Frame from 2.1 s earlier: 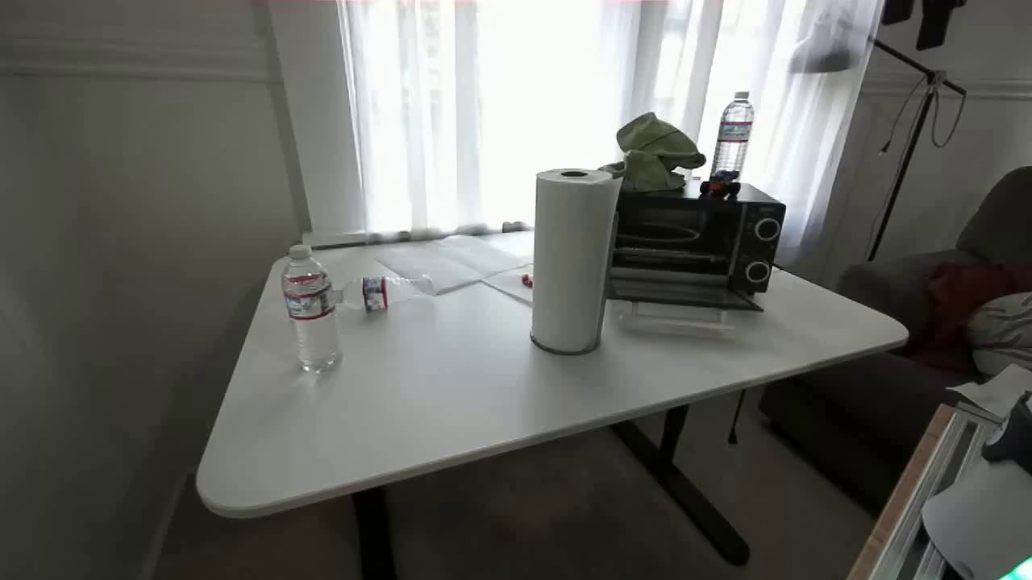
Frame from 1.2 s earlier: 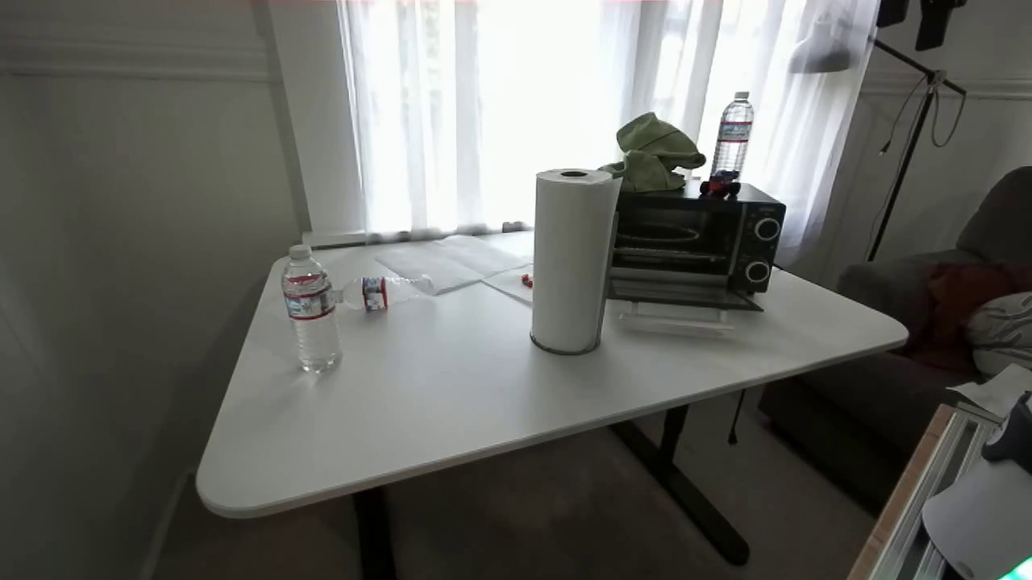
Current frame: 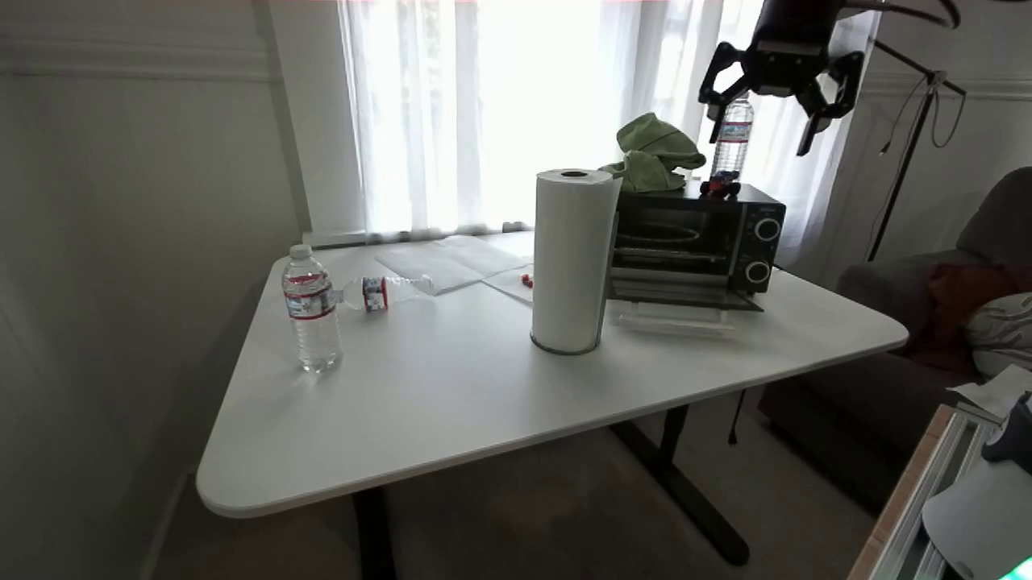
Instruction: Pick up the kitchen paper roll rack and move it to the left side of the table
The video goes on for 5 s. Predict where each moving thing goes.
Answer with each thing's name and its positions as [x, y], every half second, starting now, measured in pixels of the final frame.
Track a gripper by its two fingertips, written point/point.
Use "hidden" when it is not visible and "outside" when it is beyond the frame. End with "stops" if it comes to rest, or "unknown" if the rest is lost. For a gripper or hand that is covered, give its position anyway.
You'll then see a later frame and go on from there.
paper towel roll on metal rack: [571, 261] [571, 261] [571, 261] [571, 261] [571, 261] [571, 261] [571, 261] [571, 260] [572, 259] [572, 249] [563, 212]
gripper: [798, 155]/[717, 145] [746, 185]/[675, 173] [745, 185]/[674, 173] [711, 209]/[647, 194] [679, 221]/[621, 205] [668, 225]/[614, 207] [655, 229]/[610, 215] [637, 235]/[620, 230] [628, 238]/[624, 237] [629, 234]/[625, 233] [624, 185]/[620, 184]

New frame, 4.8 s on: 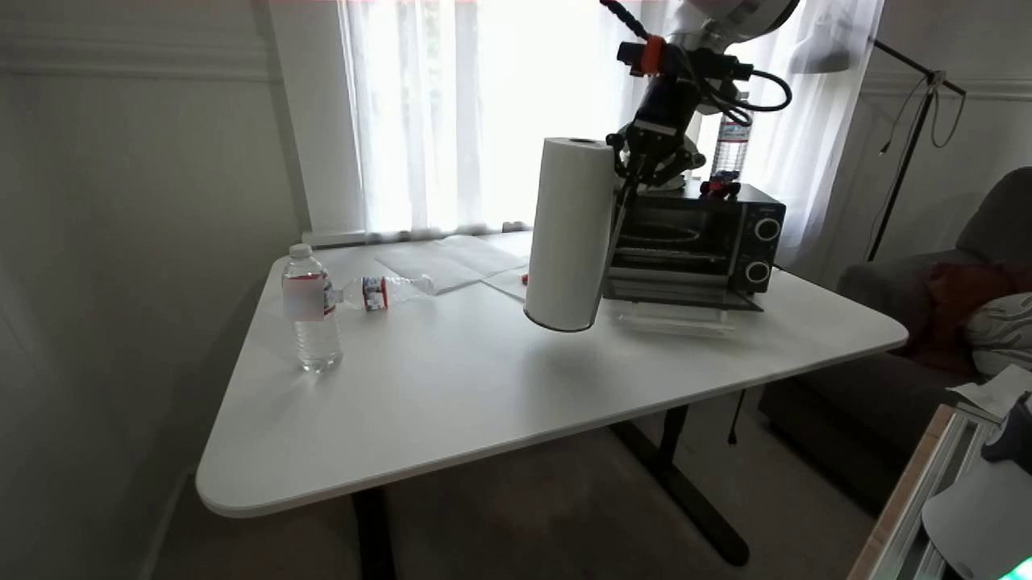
paper towel roll on metal rack: [571, 234] [547, 178] [482, 119] [430, 101] [428, 119] [420, 144] [383, 170] [372, 187] [372, 202] [372, 214] [373, 223]
gripper: [628, 209]/[624, 207] [605, 149]/[601, 147] [533, 85]/[529, 84] [468, 74]/[465, 73] [468, 84]/[465, 83] [455, 118]/[452, 117] [413, 163]/[410, 161] [402, 184]/[400, 182] [402, 199]/[400, 197] [404, 204]/[402, 203] [410, 209]/[407, 207]

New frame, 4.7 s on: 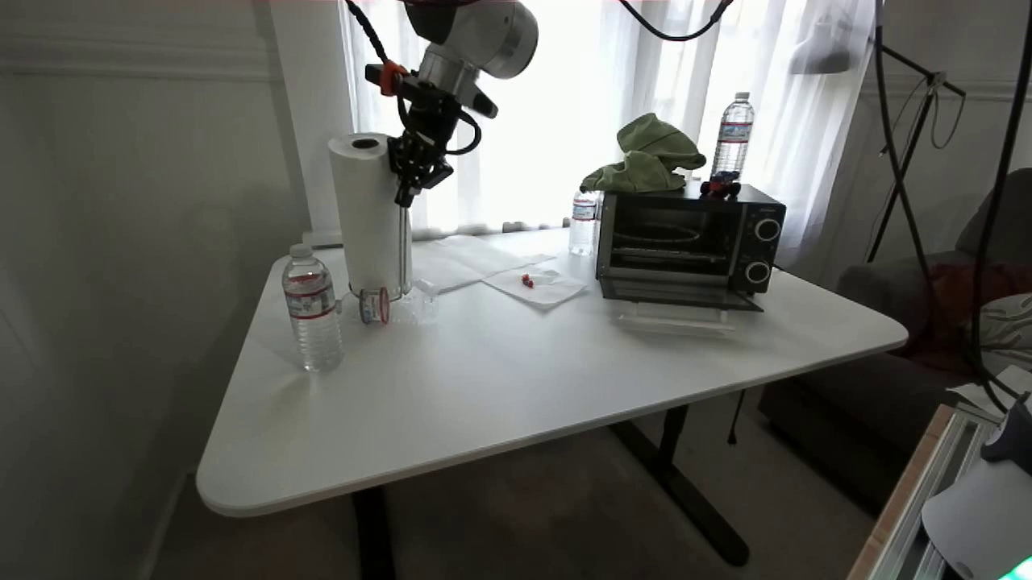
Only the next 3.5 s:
paper towel roll on metal rack: [372, 219] [374, 227] [375, 235] stops
empty clear plastic bottle: [385, 304] [384, 313] [382, 321] stops
gripper: [406, 205]/[403, 204] [412, 211]/[409, 209] [413, 217]/[410, 216] [415, 214]/[400, 207] [427, 199]/[395, 183] [445, 178]/[412, 159] [496, 143]/[453, 125] [597, 125]/[544, 115]

